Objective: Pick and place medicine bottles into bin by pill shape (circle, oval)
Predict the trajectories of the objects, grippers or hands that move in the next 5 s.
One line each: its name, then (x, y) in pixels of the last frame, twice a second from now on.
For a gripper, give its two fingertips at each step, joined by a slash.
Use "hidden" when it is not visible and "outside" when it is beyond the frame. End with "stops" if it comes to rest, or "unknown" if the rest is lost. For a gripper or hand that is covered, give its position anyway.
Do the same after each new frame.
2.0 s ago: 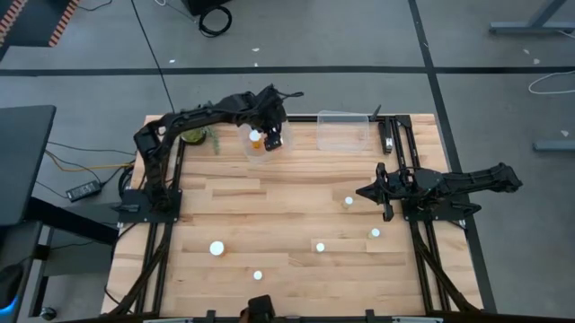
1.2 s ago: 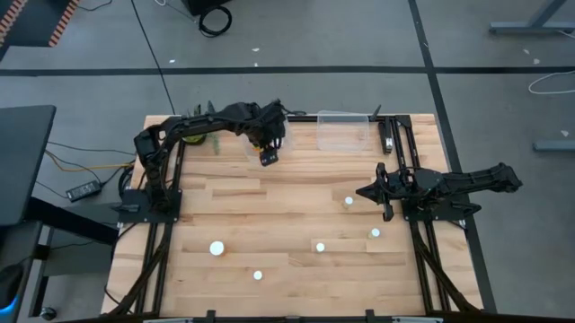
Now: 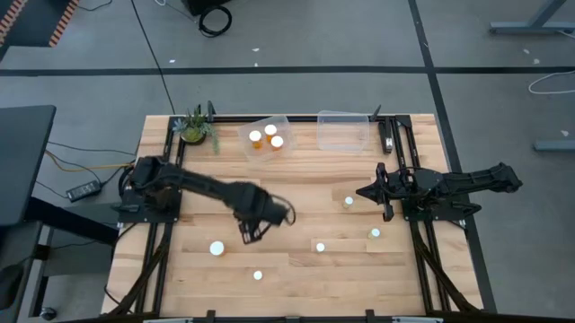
robot's left gripper: (243, 211)/(246, 221) (230, 218)/(234, 229) (224, 240)/(228, 251) (225, 242)/(231, 253) (220, 241)/(225, 253) (212, 237)/(217, 247) (201, 238)/(207, 248) (206, 243)/(215, 259) (211, 242)/(220, 257) (213, 243)/(220, 255) (215, 242)/(220, 252)

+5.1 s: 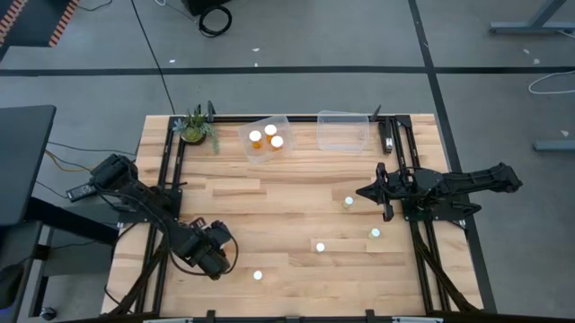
robot's left gripper: (216, 241)/(221, 251) (224, 237)/(229, 246) (241, 222)/(246, 233) (257, 193)/(261, 204) (263, 159)/(268, 170) (262, 144)/(266, 153) (261, 144)/(265, 153) (259, 142)/(263, 151) (256, 143)/(261, 152) (253, 145)/(259, 152) (251, 149)/(257, 157)

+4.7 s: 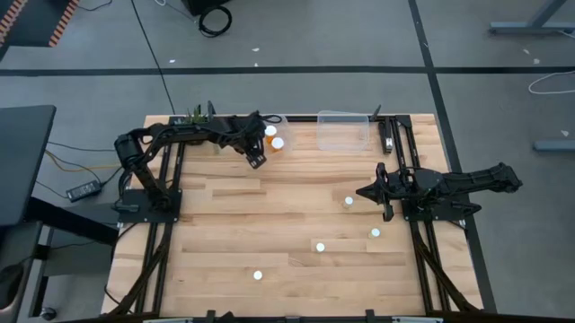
robot's left gripper: (252, 147)/(258, 154) (252, 149)/(257, 157) (251, 146)/(259, 156) (261, 138)/(266, 150) (265, 156)/(267, 165) (265, 166)/(266, 176) (257, 182)/(258, 192) (254, 191)/(254, 200) (243, 209)/(241, 219) (239, 227)/(236, 238) (246, 242)/(241, 254)
robot's right gripper: (355, 192)/(355, 192) (355, 192)/(355, 192) (355, 192)/(355, 192) (355, 192)/(355, 192) (355, 192)/(355, 192) (355, 192)/(355, 192) (355, 192)/(355, 192) (355, 188)/(355, 188) (353, 188)/(353, 188) (347, 189)/(347, 189) (343, 190)/(343, 190)

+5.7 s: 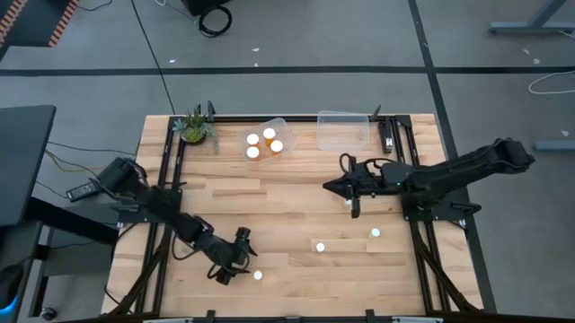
small amber pill bottle with white cap: (258, 275) (258, 275) (258, 275) (257, 273) (262, 266) (277, 243) (293, 216) (298, 186) (301, 160) stops
robot's left gripper: (257, 257)/(251, 273) (261, 268)/(255, 283) (265, 273)/(261, 284) (264, 275)/(261, 281) (268, 266)/(266, 272) (281, 245)/(280, 251) (295, 216)/(295, 221) (303, 185)/(303, 190) (306, 156)/(307, 162) stops
robot's right gripper: (323, 186)/(323, 186) (311, 191)/(311, 191) (311, 192)/(311, 192) (311, 196)/(311, 196) (313, 198)/(313, 198) (316, 201)/(316, 201) (319, 202)/(319, 202) (321, 196)/(322, 186) (321, 169)/(322, 160) (314, 162)/(316, 151) (305, 162)/(306, 152)

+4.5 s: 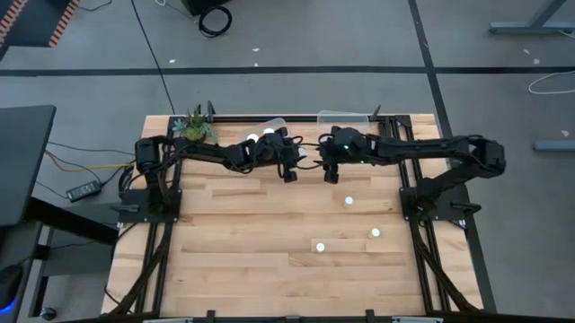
small amber pill bottle with white cap: (301, 154) (302, 156) (303, 158) (303, 158) (303, 159) (315, 146) (328, 122) (331, 117) (331, 120) (329, 121) (327, 126)
robot's left gripper: (305, 150)/(307, 156) (303, 154)/(304, 159) (303, 154)/(304, 160) (304, 156)/(305, 162) (303, 155)/(305, 164) (297, 155)/(299, 167) (294, 151)/(296, 160) (283, 152)/(285, 161) (271, 157)/(273, 166) (258, 160)/(260, 168) (245, 162)/(247, 170)
robot's right gripper: (314, 162)/(316, 151) (305, 162)/(306, 152) (298, 162)/(299, 152) (298, 161)/(299, 154) (300, 161)/(301, 154) (311, 151)/(312, 144) (324, 123)/(327, 117) (326, 116)/(329, 111) (327, 122)/(330, 118) stops

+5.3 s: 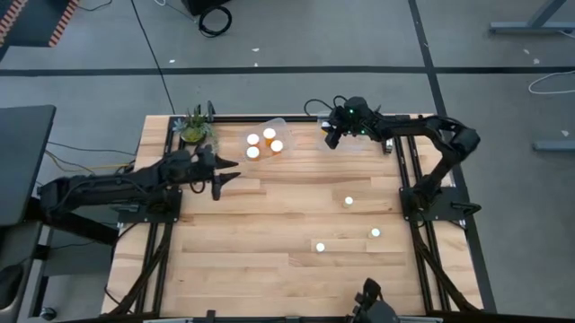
robot's left gripper: (239, 164)/(241, 172) (233, 167)/(234, 175) (231, 173)/(232, 182) (232, 181)/(232, 190) stops
robot's right gripper: (322, 128)/(325, 124) (322, 127)/(325, 123) (321, 127)/(324, 123) (322, 131)/(327, 124) (328, 130)/(333, 123) (321, 145)/(325, 136) (317, 185)/(319, 175) (337, 203)/(340, 193) (344, 205)/(347, 193) (346, 208)/(349, 196) (347, 206)/(349, 199)

